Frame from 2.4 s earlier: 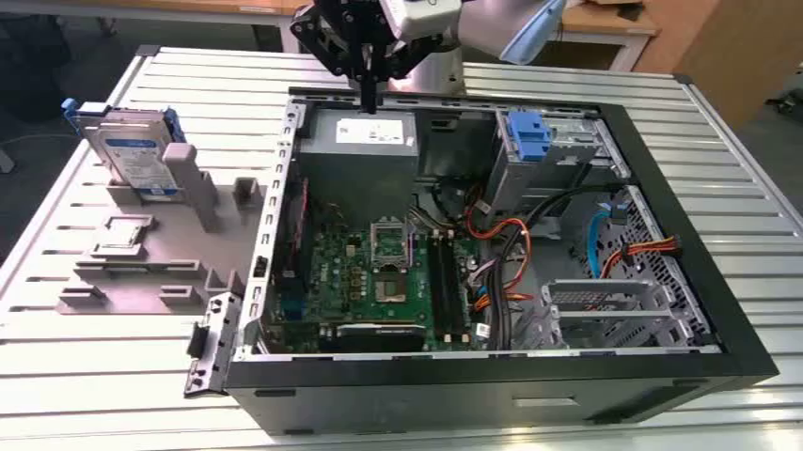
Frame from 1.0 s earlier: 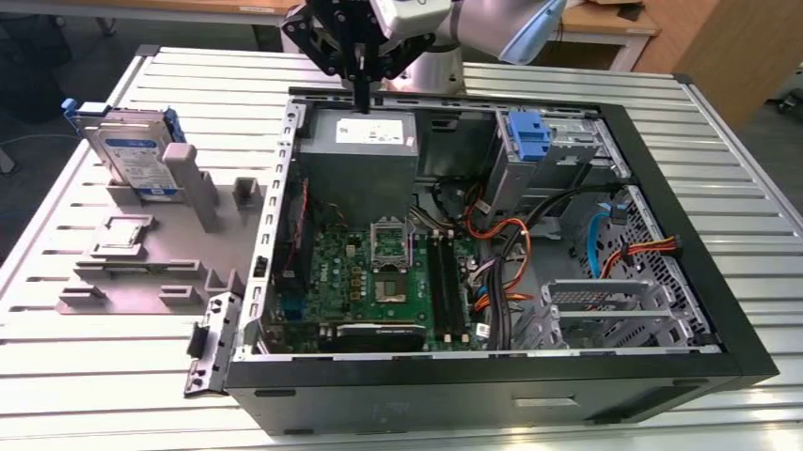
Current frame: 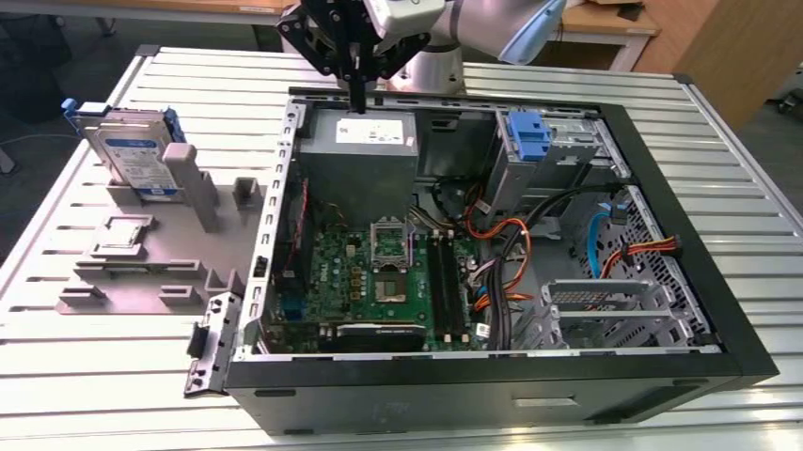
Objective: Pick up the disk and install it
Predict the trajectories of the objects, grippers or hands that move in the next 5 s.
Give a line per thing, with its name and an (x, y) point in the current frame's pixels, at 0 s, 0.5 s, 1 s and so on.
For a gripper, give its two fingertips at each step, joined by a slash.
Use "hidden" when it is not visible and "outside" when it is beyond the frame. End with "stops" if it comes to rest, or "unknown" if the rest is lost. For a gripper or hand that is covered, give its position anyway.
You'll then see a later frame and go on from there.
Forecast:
black robot gripper: (355, 113)/(363, 113) (345, 112)/(353, 112) (334, 111)/(342, 111) (324, 111)/(332, 111) (321, 109)/(329, 109) (320, 108)/(327, 108) (320, 108)/(327, 108) (318, 107)/(325, 107) (314, 106)/(321, 106) (308, 106)/(316, 106) (305, 106)/(312, 106)

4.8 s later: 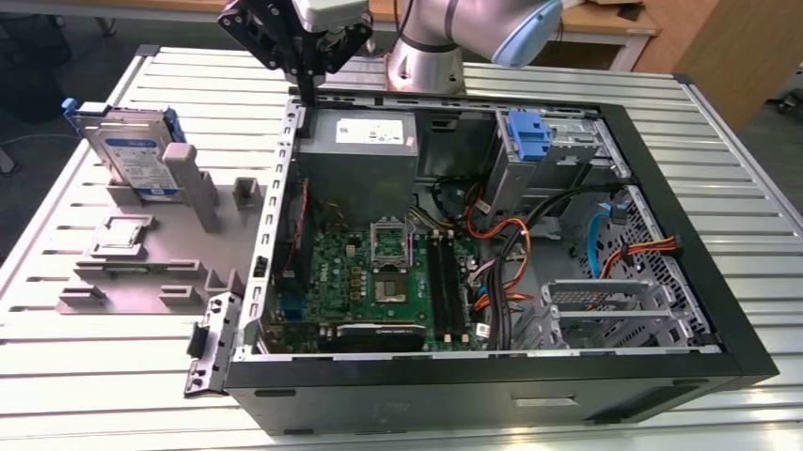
black robot gripper: (305, 106)/(312, 106) (304, 106)/(312, 106) (302, 106)/(310, 106) (300, 106)/(307, 106) (293, 106)/(301, 106) (289, 106)/(296, 106) (283, 106)/(291, 106) (279, 106)/(286, 106) (275, 106)/(282, 106) (269, 105)/(276, 105) (262, 104)/(270, 104)

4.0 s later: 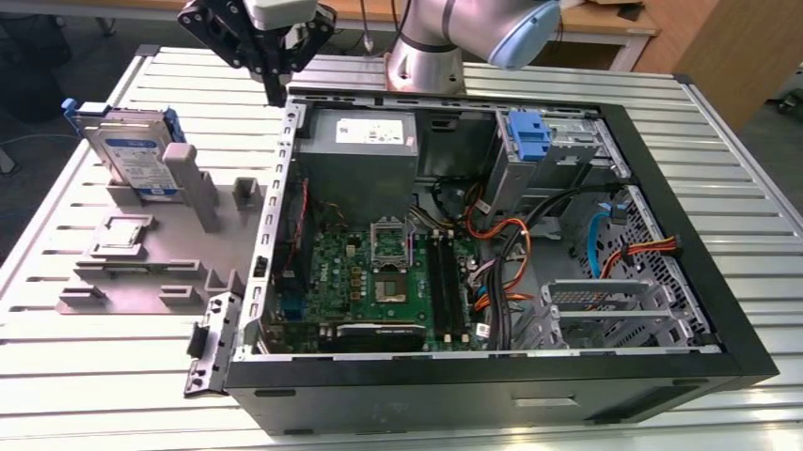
black robot gripper: (275, 106)/(282, 106) (269, 105)/(276, 105) (262, 104)/(270, 104) (256, 103)/(263, 103) (248, 103)/(255, 103) (237, 102)/(245, 102) (226, 102)/(234, 102) (215, 102)/(223, 102) (209, 101)/(216, 101) (203, 100)/(211, 100) (197, 99)/(205, 99)

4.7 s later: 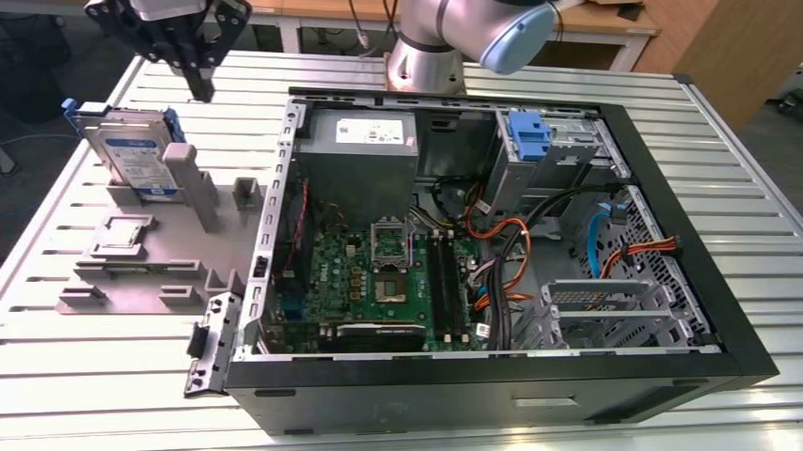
black robot gripper: (201, 100)/(208, 100) (195, 99)/(203, 99) (189, 97)/(197, 97) (184, 96)/(191, 96) (178, 95)/(185, 95) (176, 94)/(183, 94) (176, 94)/(183, 94) (175, 94)/(182, 94) (172, 94)/(180, 94) stops

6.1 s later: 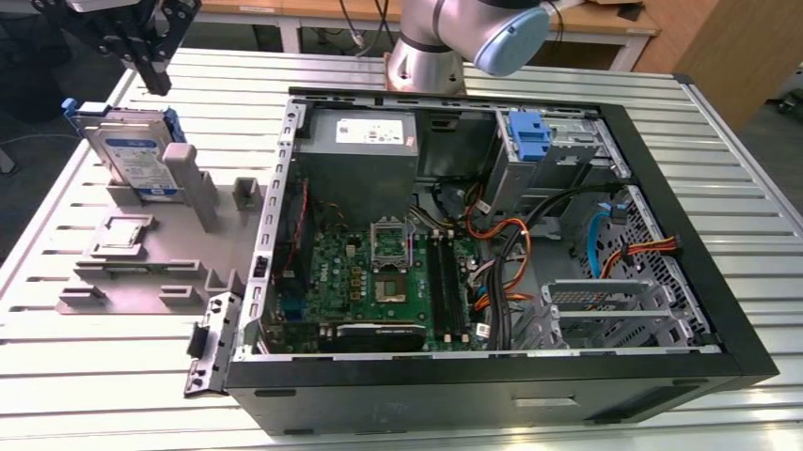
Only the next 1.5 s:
black robot gripper: (157, 93)/(164, 93) (148, 93)/(155, 93) (140, 92)/(148, 92) (133, 91)/(141, 91)

